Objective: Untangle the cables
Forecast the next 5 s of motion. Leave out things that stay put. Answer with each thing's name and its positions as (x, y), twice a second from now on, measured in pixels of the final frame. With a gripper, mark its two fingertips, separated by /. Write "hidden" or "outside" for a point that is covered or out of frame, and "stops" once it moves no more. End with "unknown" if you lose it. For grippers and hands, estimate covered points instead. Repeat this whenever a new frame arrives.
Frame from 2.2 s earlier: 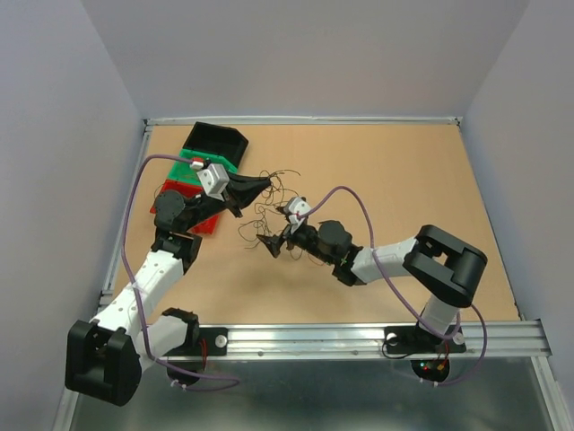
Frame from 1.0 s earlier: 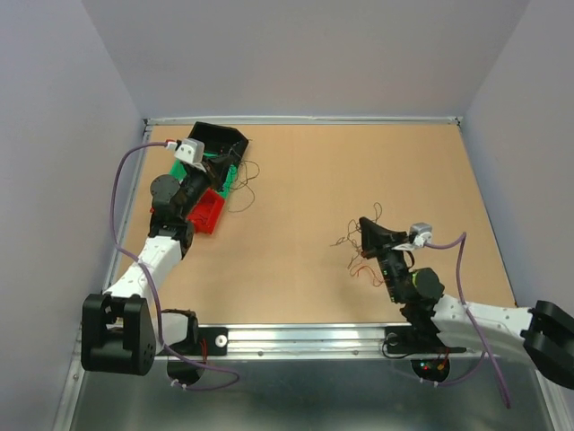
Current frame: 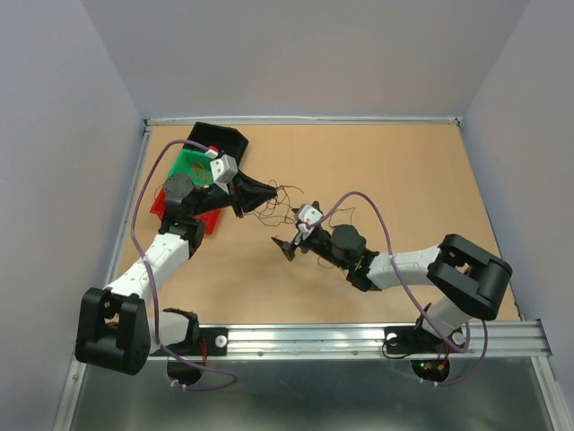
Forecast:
thin black cable: (277, 203) (287, 223) (298, 239) (305, 239) (310, 236) (314, 235) (317, 236) (317, 239) (318, 242) (316, 229) (297, 200)
thin grey cable: (277, 209) (286, 233) (300, 244) (313, 244) (319, 243) (320, 243) (324, 244) (324, 244) (325, 243) (333, 238) (338, 237)
robot's left gripper: (276, 189)/(277, 191) (279, 195)/(280, 203) (276, 189)/(278, 197) (290, 206)/(292, 231) (297, 208)/(300, 233) (299, 223)/(299, 223) (302, 216)/(301, 243) (309, 222)/(306, 250) (308, 241)/(308, 241) (302, 222)/(302, 222) (277, 184)/(277, 184)
robot's right gripper: (271, 235)/(291, 209) (280, 218)/(280, 218) (307, 238)/(307, 238) (316, 230)/(316, 230) (319, 229)/(319, 229) (323, 229)/(323, 229) (327, 232)/(327, 232) (320, 234)/(320, 234) (317, 232)/(317, 232) (357, 225)/(358, 225) (387, 222)/(387, 222)

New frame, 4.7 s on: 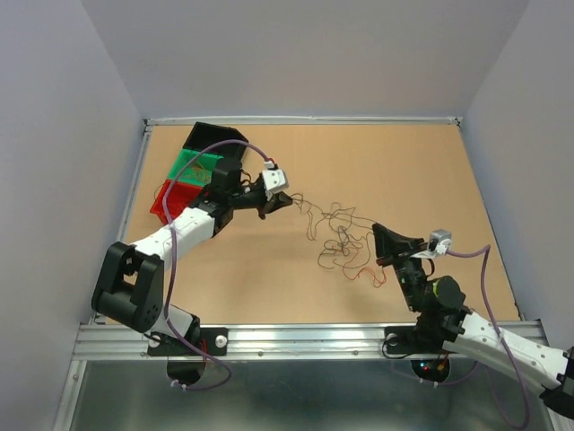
thin black cable: (310, 214) (285, 188) (261, 153) (235, 118) (213, 128) (203, 186) (191, 204) (188, 208) stops
thin grey cable: (343, 237) (344, 242) (346, 239) (348, 236) (347, 252) (345, 260) (345, 260) (341, 259) (318, 250) (285, 242) (274, 239)
robot's left gripper: (291, 200)/(291, 200) (270, 176)/(270, 176) (246, 155)/(246, 155) (227, 113)/(227, 113) (202, 118)/(202, 118) (201, 166)/(201, 166) (163, 178)/(163, 178) (172, 202)/(172, 202) (160, 193)/(172, 201) (210, 182)/(224, 202) (249, 187)/(258, 207)
robot's right gripper: (375, 223)/(375, 223) (384, 224)/(384, 224) (383, 225)/(383, 225) (375, 226)/(375, 226) (350, 236)/(350, 236) (336, 243)/(336, 243) (332, 243)/(332, 243) (330, 245)/(330, 245) (312, 221)/(312, 221) (284, 210)/(284, 210) (263, 207)/(263, 207)

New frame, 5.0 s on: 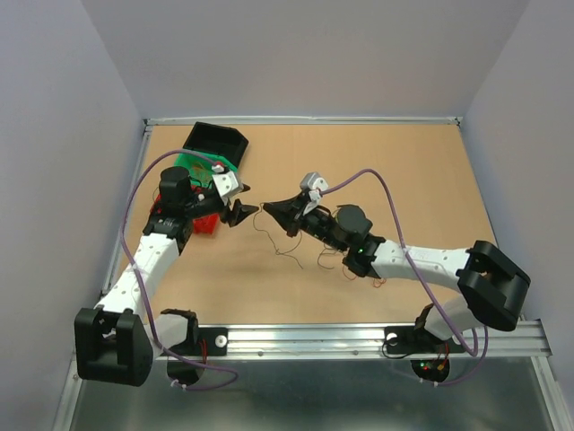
black bin: (215, 145) (215, 145) (215, 145) (215, 145) (215, 145) (215, 145) (215, 145) (215, 145) (215, 145) (212, 155) (206, 174)
green bin: (203, 174) (203, 174) (203, 174) (203, 174) (203, 174) (203, 174) (203, 174) (203, 174) (203, 174) (200, 185) (193, 207)
red bin: (187, 207) (187, 207) (187, 207) (187, 207) (187, 207) (187, 207) (187, 207) (187, 207) (187, 207) (184, 218) (177, 242)
thin black cable: (189, 209) (189, 209) (189, 209) (189, 209) (189, 209) (189, 209) (189, 209) (189, 209) (189, 209) (186, 221) (178, 246)
thin grey cable: (274, 239) (269, 244) (261, 249) (254, 246) (254, 221) (255, 190) (255, 130) (211, 130) (211, 141) (216, 156) (212, 175)
robot's left gripper: (250, 188)/(259, 208) (256, 202)/(261, 221) (261, 214)/(263, 235) (265, 218)/(266, 229) (264, 218)/(264, 218) (256, 162)/(256, 162) (255, 89)/(255, 89) (200, 100)/(200, 100) (220, 136)/(220, 136) (214, 157)/(214, 157) (218, 172)/(218, 174)
robot's right gripper: (262, 207)/(262, 207) (257, 210)/(257, 210) (250, 214)/(250, 214) (243, 214)/(243, 214) (243, 210)/(250, 198) (276, 221)/(296, 198) (289, 222)/(311, 201) (299, 224)/(322, 204) (301, 230)/(324, 210) (301, 234)/(323, 214) (298, 238)/(319, 219)

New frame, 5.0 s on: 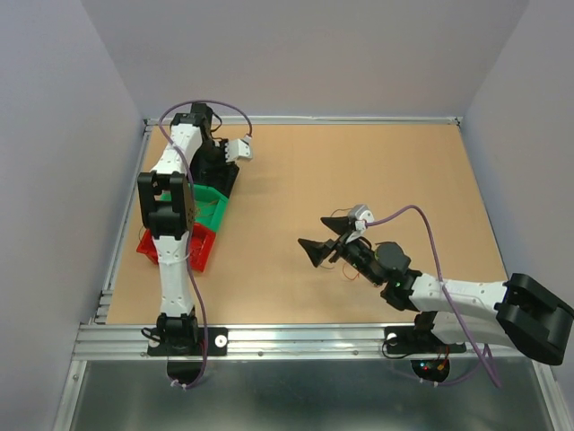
thin grey cable: (337, 237) (337, 237) (337, 237) (337, 237) (337, 237) (303, 230) (293, 219) (288, 218) (284, 221) (279, 221) (271, 211)
thin grey cable: (334, 252) (334, 252) (334, 252) (334, 252) (334, 252) (301, 236) (284, 237) (278, 240) (275, 242) (271, 241) (268, 234)
thin orange cable: (364, 272) (364, 272) (364, 272) (364, 272) (364, 272) (333, 257) (307, 252) (302, 251) stops
robot's left gripper: (218, 171)/(218, 174) (198, 162)/(199, 167) (197, 169)/(198, 169) (194, 142)/(201, 164) (195, 139)/(207, 166) (248, 155)/(264, 182) (266, 171)/(278, 200) (283, 191)/(286, 220) (288, 199)/(289, 220) (291, 211)/(291, 211) (283, 188)/(283, 188)
robot's right gripper: (298, 238)/(319, 219) (296, 241)/(317, 222) (314, 230)/(342, 221) (342, 230)/(365, 230) (338, 238)/(338, 238) (303, 207)/(303, 207) (281, 190)/(281, 190) (269, 198)/(269, 198) (263, 197)/(263, 197) (262, 191)/(262, 191) (271, 197)/(285, 181)

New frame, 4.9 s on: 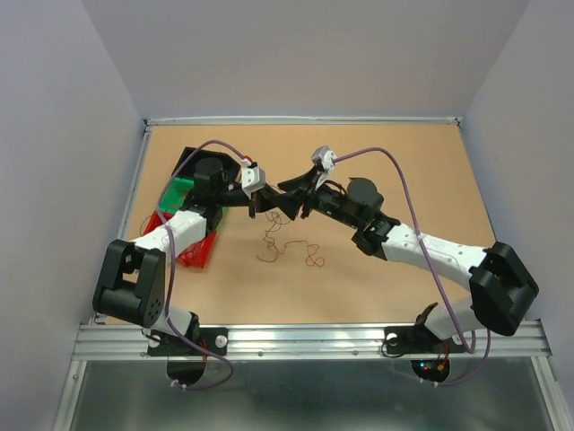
thin grey cable: (274, 217) (263, 193) (256, 172) (229, 140) (203, 111) (195, 110) (206, 136) (208, 160) (206, 170) stops
thin grey cable: (270, 240) (261, 218) (267, 204) (273, 209) (282, 222) (305, 271) stops
thin orange cable: (302, 251) (291, 240) (291, 235) (305, 241) (319, 247) (329, 259) stops
robot's left gripper: (288, 200)/(288, 200) (281, 162)/(281, 162) (278, 149)/(278, 149) (251, 94)/(251, 94) (204, 76)/(204, 76) (208, 85)/(208, 85) (220, 115)/(220, 115) (218, 149)/(218, 149) (215, 181)/(215, 181) (210, 174)/(211, 184) (201, 148)/(206, 171)
robot's right gripper: (268, 195)/(277, 183) (264, 212)/(280, 192) (257, 213)/(269, 197) (282, 234)/(282, 234) (319, 246)/(319, 246) (329, 239)/(329, 239) (328, 241)/(328, 241) (326, 243)/(326, 243) (324, 245)/(324, 245) (323, 246)/(323, 246) (318, 242)/(318, 242)

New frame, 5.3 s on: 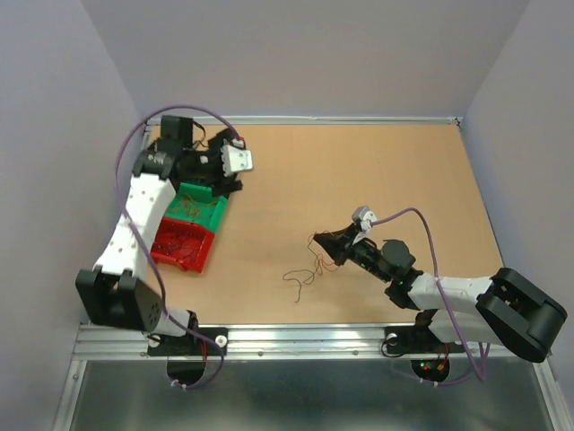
green bin: (191, 207) (191, 207) (191, 207) (191, 207) (191, 207) (191, 207) (191, 207) (191, 207) (191, 207) (197, 210) (213, 210)
red bin: (176, 243) (176, 243) (176, 243) (176, 243) (176, 243) (176, 243) (176, 243) (176, 243) (176, 243) (195, 252) (213, 256)
thin black cable: (177, 247) (177, 247) (177, 247) (177, 247) (177, 247) (177, 247) (177, 247) (177, 247) (177, 247) (194, 255) (211, 260)
thin grey cable: (303, 272) (307, 244) (307, 242) (304, 238) (300, 227) (281, 213) (241, 169) (217, 167) (213, 174) (208, 171) (222, 170)
thin orange cable: (324, 253) (323, 236) (328, 241) (326, 238) (322, 235) (315, 233) (319, 240) (322, 249) (326, 256) (326, 256) (331, 251)
robot's left gripper: (241, 153)/(245, 185) (303, 183)/(312, 206) (307, 191)/(312, 203) (312, 211)/(313, 212) (308, 203)/(308, 203) (278, 175)/(278, 175) (239, 123)/(239, 123) (208, 143)/(208, 143) (201, 174)/(201, 174) (191, 164)/(200, 182) (207, 152)/(217, 172)
robot's right gripper: (313, 235)/(313, 235) (310, 210)/(310, 210) (314, 209)/(314, 209) (314, 207)/(314, 207) (312, 211)/(314, 210) (316, 229)/(316, 229) (319, 229)/(319, 229) (321, 231)/(321, 231) (330, 243)/(330, 243) (325, 245)/(328, 244) (320, 251)/(346, 246)

